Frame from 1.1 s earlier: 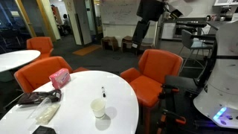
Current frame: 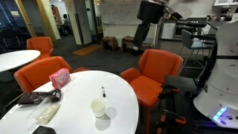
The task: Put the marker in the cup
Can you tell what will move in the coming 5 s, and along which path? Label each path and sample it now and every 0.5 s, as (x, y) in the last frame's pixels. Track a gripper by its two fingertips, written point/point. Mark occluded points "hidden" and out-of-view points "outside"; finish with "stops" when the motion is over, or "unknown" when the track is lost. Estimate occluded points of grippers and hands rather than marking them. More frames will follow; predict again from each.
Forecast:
black and white marker: (103, 92) (103, 92) (103, 92) (103, 92) (103, 92) (103, 92) (103, 92) (103, 92) (104, 91) (104, 91) (97, 86)
gripper: (137, 48)/(133, 55) (130, 47)/(123, 52) (121, 55)/(111, 60) (113, 68)/(102, 72) (110, 76)/(99, 79) (112, 80)/(101, 82) (110, 83)/(100, 86) (108, 87)/(100, 89) (105, 88)/(102, 89) (104, 88)/(102, 89) (97, 82)/(95, 83)

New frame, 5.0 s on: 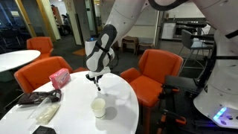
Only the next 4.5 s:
black and white marker: (97, 86) (100, 84) (99, 89) (96, 94) (95, 95) (92, 96) (93, 97) (97, 100) (98, 107) (98, 109)
gripper: (97, 82)/(95, 83) (99, 79)/(96, 80) (97, 83)/(95, 84) (93, 88)/(90, 90) (92, 88)/(89, 90) (86, 90)/(84, 92) (90, 90)/(87, 92) (92, 91)/(90, 94) (96, 92)/(89, 99) (100, 89)/(89, 98)

